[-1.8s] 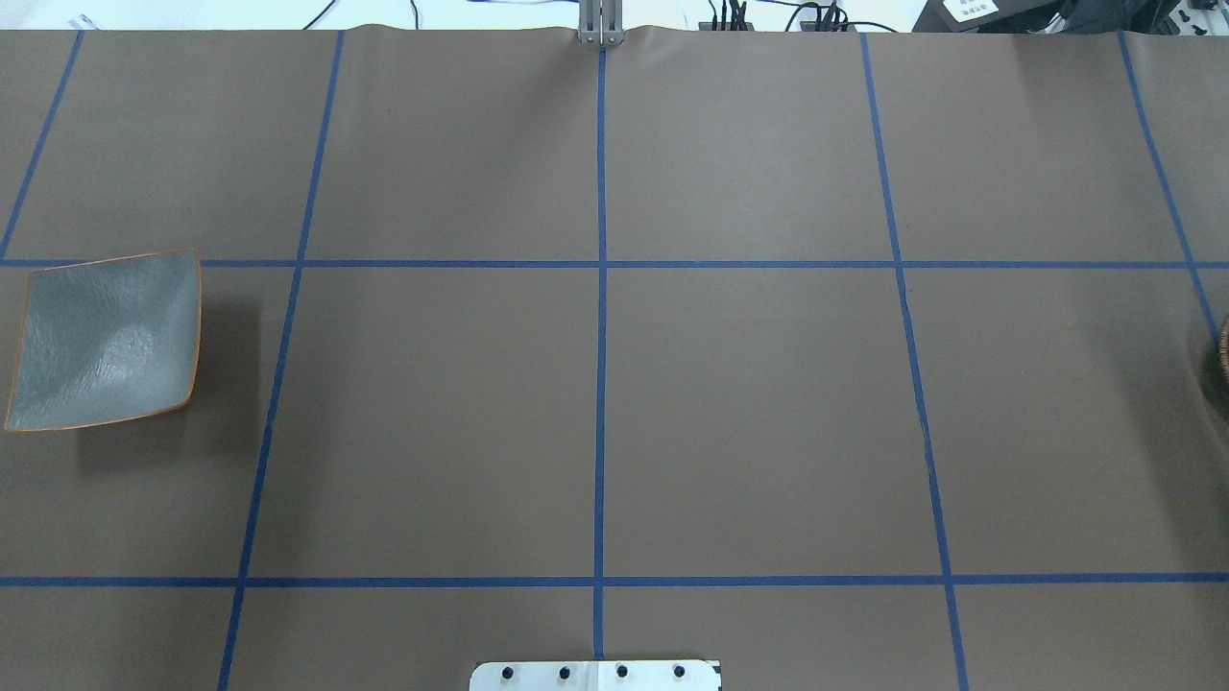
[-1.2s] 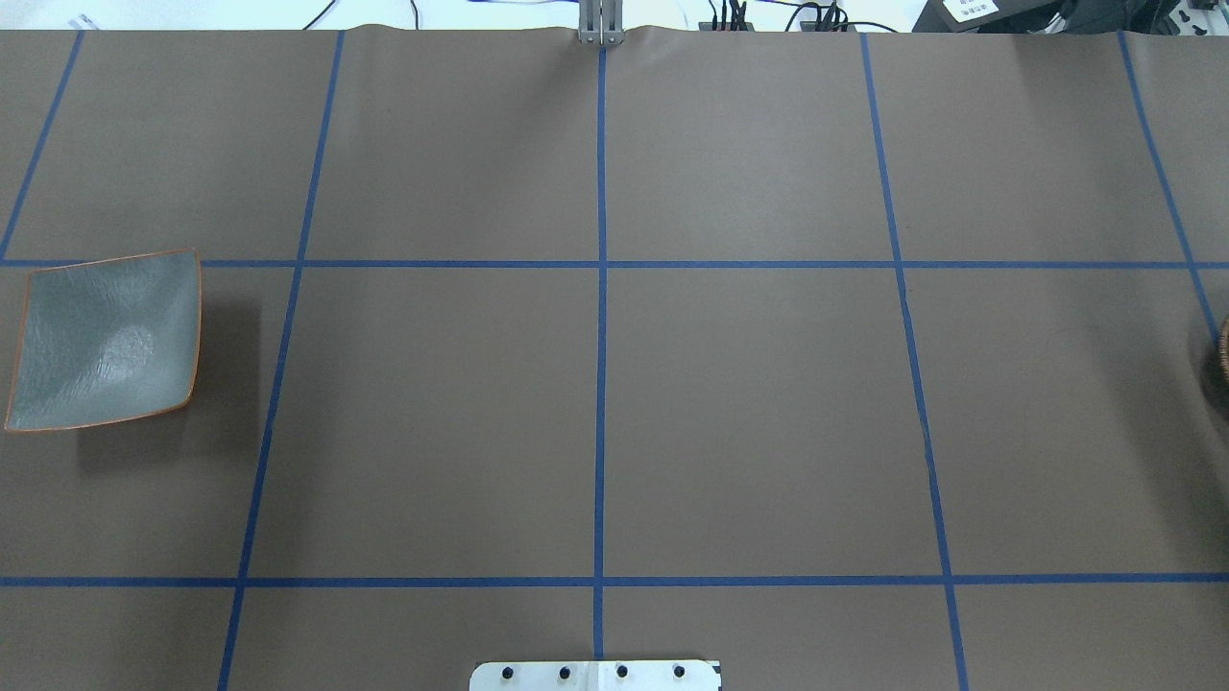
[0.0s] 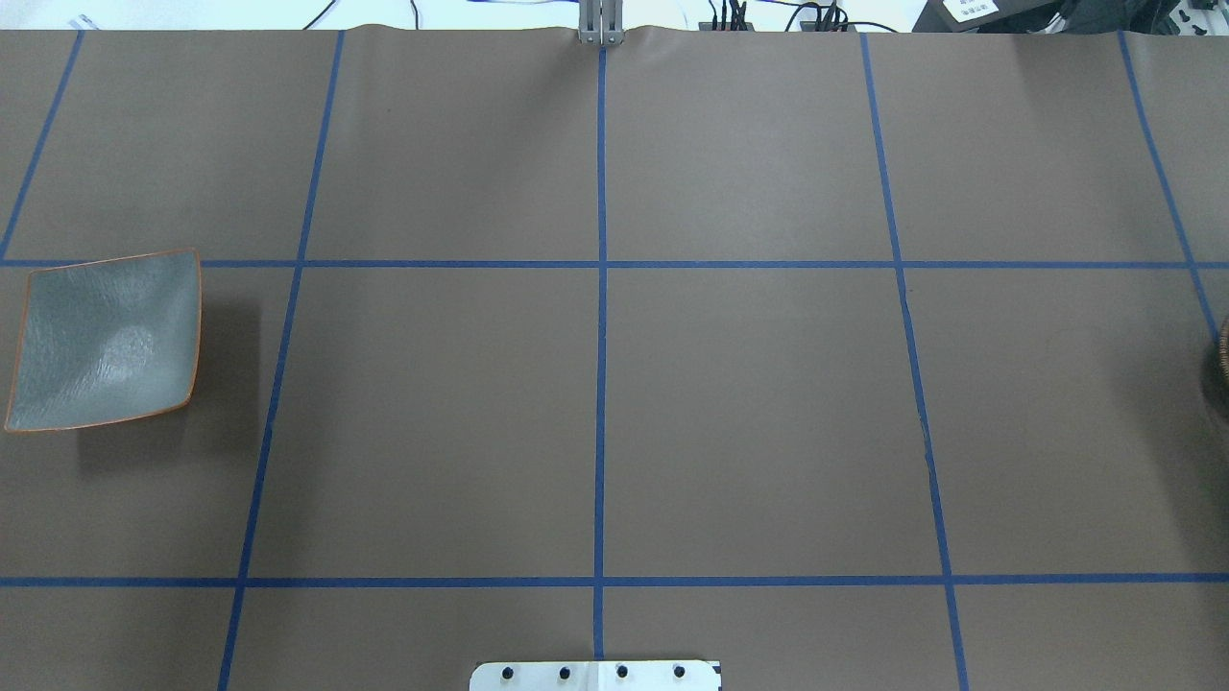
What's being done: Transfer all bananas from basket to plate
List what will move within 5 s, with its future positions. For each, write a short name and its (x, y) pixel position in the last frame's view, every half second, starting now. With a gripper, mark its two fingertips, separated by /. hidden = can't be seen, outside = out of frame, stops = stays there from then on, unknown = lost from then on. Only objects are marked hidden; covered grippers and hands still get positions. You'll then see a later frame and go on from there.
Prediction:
yellow banana with dark tip: hidden hidden hidden hidden hidden (1201, 133) (1055, 111) (905, 108) (751, 126) (637, 151) (575, 161)
robot's left gripper: outside outside outside outside outside outside outside outside/(39, 86) (214, 88)/(269, 68) (358, 158)/(418, 138) (426, 208)/(489, 196)
robot's right gripper: outside outside outside outside outside outside (1050, 87)/(1085, 87) (874, 64)/(912, 78) (731, 72)/(768, 92) (615, 107)/(653, 125) (547, 125)/(586, 143)

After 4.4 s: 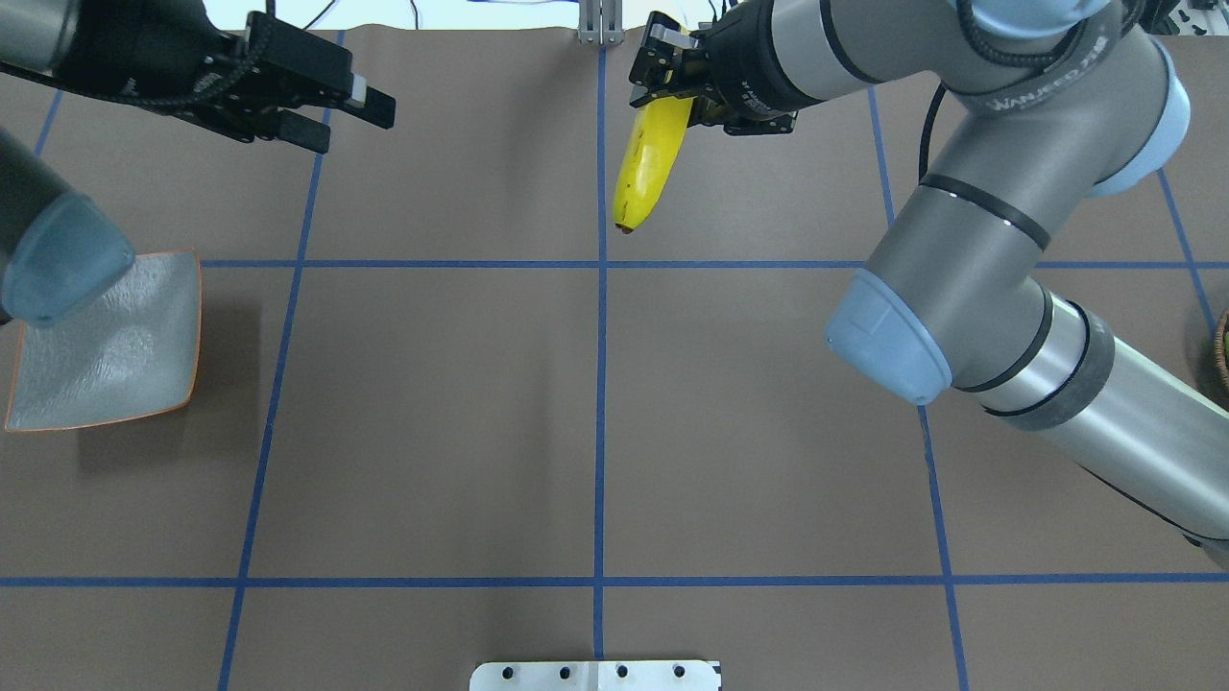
yellow banana with dark tip: (653, 148) (591, 158) (544, 176) (530, 199) (523, 207) (519, 206) (508, 211) (497, 216) (354, 252) (198, 285) (84, 312)
robot's left gripper: (330, 139)/(389, 116) (415, 198)/(477, 184) (450, 228)/(514, 220) (465, 243)/(528, 238) (472, 247)/(532, 245) (497, 259)/(536, 260) (512, 267)/(535, 269) (487, 275)/(510, 276) (342, 302)/(362, 301) (181, 330)/(201, 331) (69, 365)/(93, 371)
robot's right gripper: (638, 100)/(675, 119) (561, 121)/(600, 138) (524, 136)/(562, 158) (511, 163)/(549, 187) (502, 166)/(541, 191) (500, 165)/(539, 190) (497, 160)/(545, 190) (530, 103)/(614, 162) (738, 92)/(815, 127) (910, 122)/(989, 131) (1055, 162)/(1134, 153)

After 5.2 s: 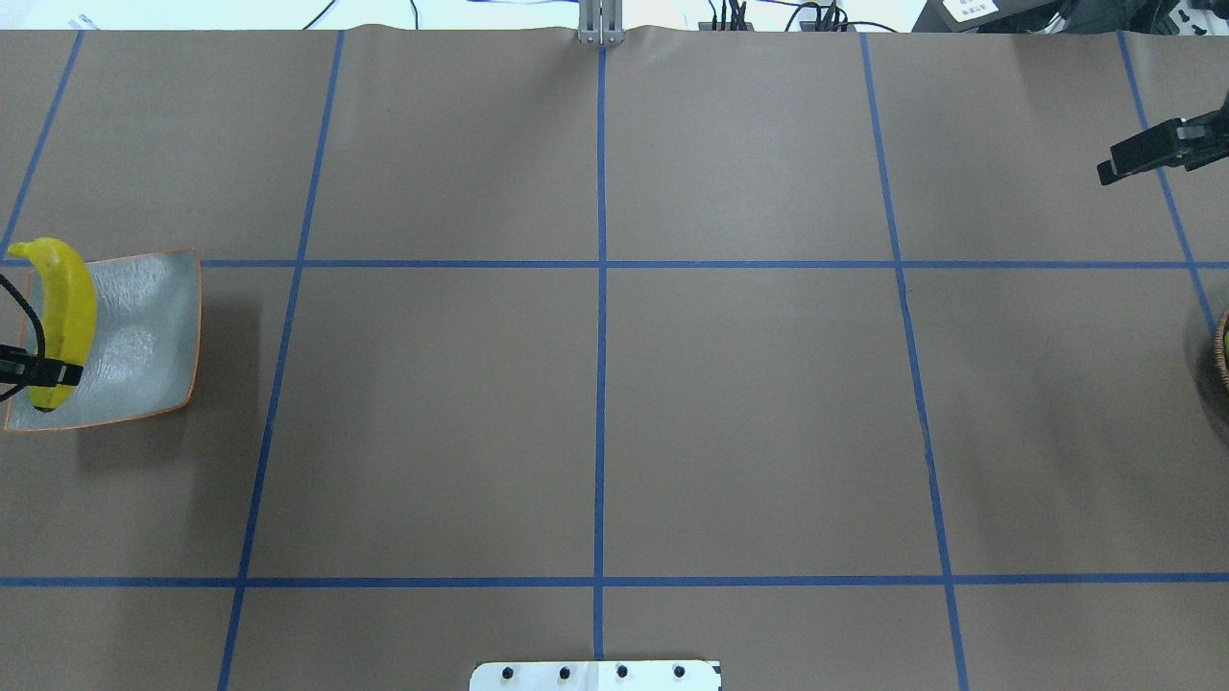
yellow banana with dark tip: (61, 319) (97, 305) (106, 310) (131, 326) (124, 325) stops
robot's left gripper: (56, 368)/(81, 374) (83, 350)/(108, 358) (66, 333)/(117, 357) (37, 282)/(94, 307) (33, 266)/(89, 290) stops
robot's right gripper: (1102, 174)/(1180, 160) (1175, 187)/outside (1194, 197)/outside outside outside outside outside outside outside outside outside

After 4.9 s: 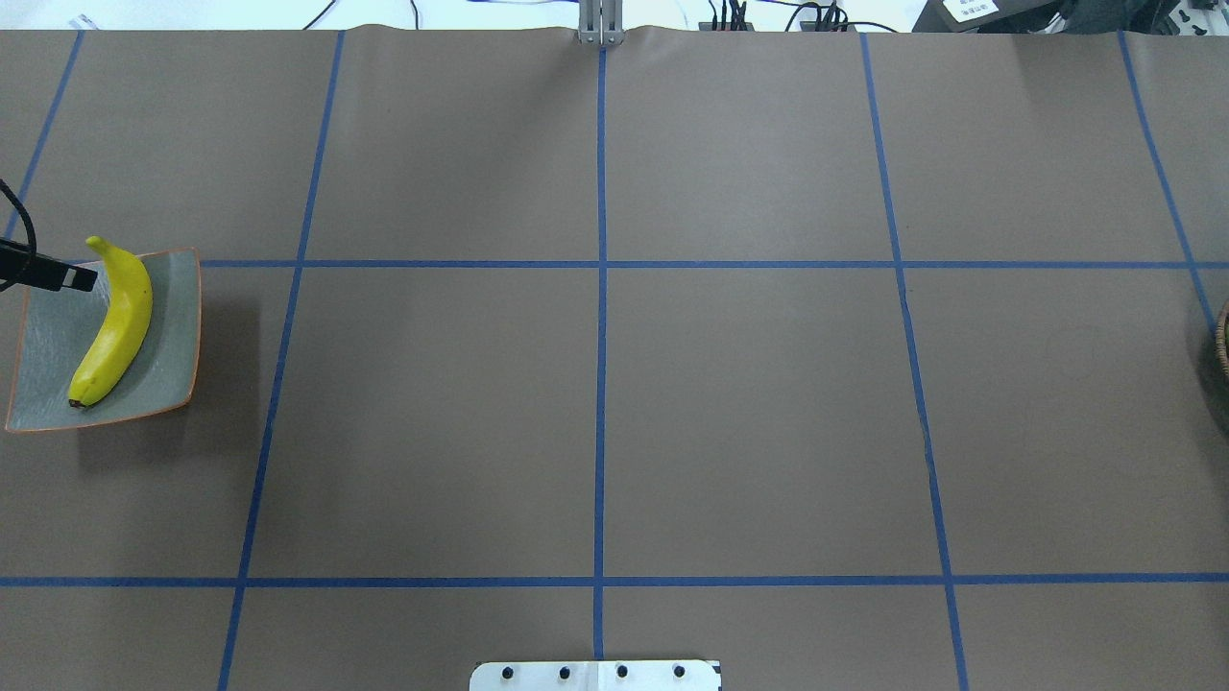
plain yellow banana: hidden hidden hidden hidden hidden hidden hidden hidden (1163, 96) (987, 118) (839, 147)
robot's left gripper: (37, 257)/(93, 282) (36, 258)/(92, 282) (36, 259)/(92, 283) (36, 261)/(92, 284) (36, 261)/(92, 285) (36, 261)/(92, 285) (39, 259)/(95, 282) (45, 253)/(101, 276) (94, 203)/(152, 218) (198, 139)/(255, 144) (331, 134)/(387, 126)
robot's right gripper: outside outside outside outside outside outside outside outside (1221, 126)/outside (1016, 86)/(1045, 98) (810, 105)/(836, 128)

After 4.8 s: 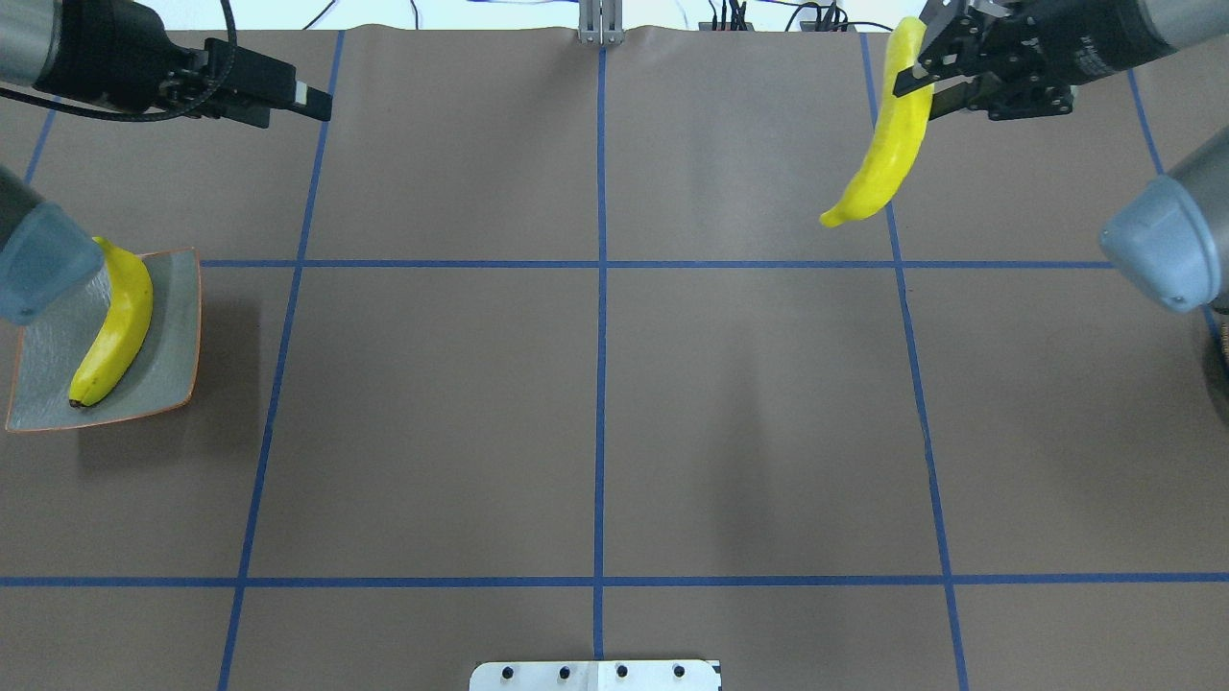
plain yellow banana: (889, 131) (775, 167) (661, 204) (613, 244) (592, 272) (575, 295) (567, 308) (563, 319) (518, 325) (440, 325) (286, 312)
robot's left gripper: (272, 119)/(328, 113) (398, 164)/(453, 160) (475, 238)/(525, 252) (526, 316)/(569, 347) (542, 345)/(583, 381) (545, 350)/(585, 386) (554, 358)/(589, 389) (570, 371)/(588, 387) (557, 371)/(576, 386) (448, 367)/(466, 377) (297, 349)/(316, 355)
robot's right gripper: (897, 91)/(924, 110) (713, 142)/(740, 164) (648, 171)/(679, 192) (610, 207)/(642, 227) (588, 236)/(621, 254) (570, 263)/(604, 280) (562, 275)/(595, 292) (558, 280)/(592, 296) (579, 198)/(658, 245) (714, 149)/(786, 191) (821, 145)/(893, 170)

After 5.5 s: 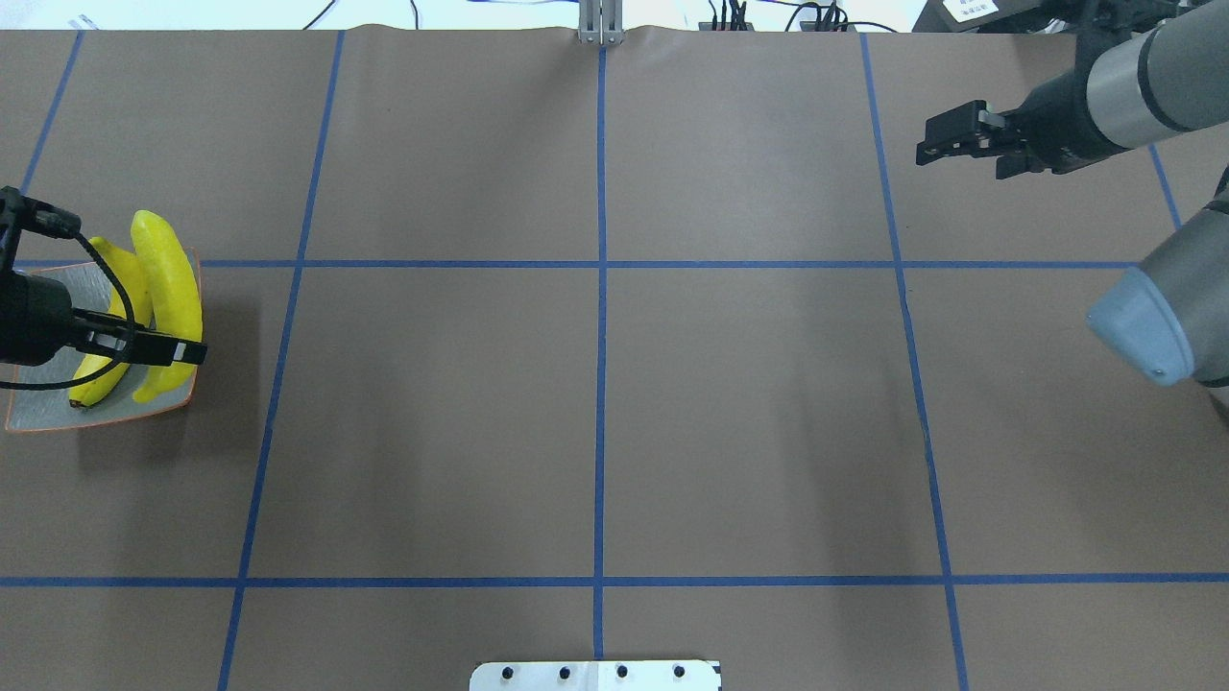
plain yellow banana: (171, 307) (138, 300) (112, 298) (130, 336) stops
robot's left gripper: (189, 345)/(210, 353) (132, 331)/(157, 343) (98, 332)/(124, 348) (85, 323)/(138, 360) (89, 303)/(150, 347) (80, 280)/(143, 324) (84, 276)/(148, 320) stops
robot's right gripper: (918, 157)/(991, 169) (1002, 175)/(1077, 176) (1011, 179)/(1086, 179) (1011, 178)/(1086, 179) (1031, 173)/(1106, 173) (1194, 202)/outside outside outside outside outside outside

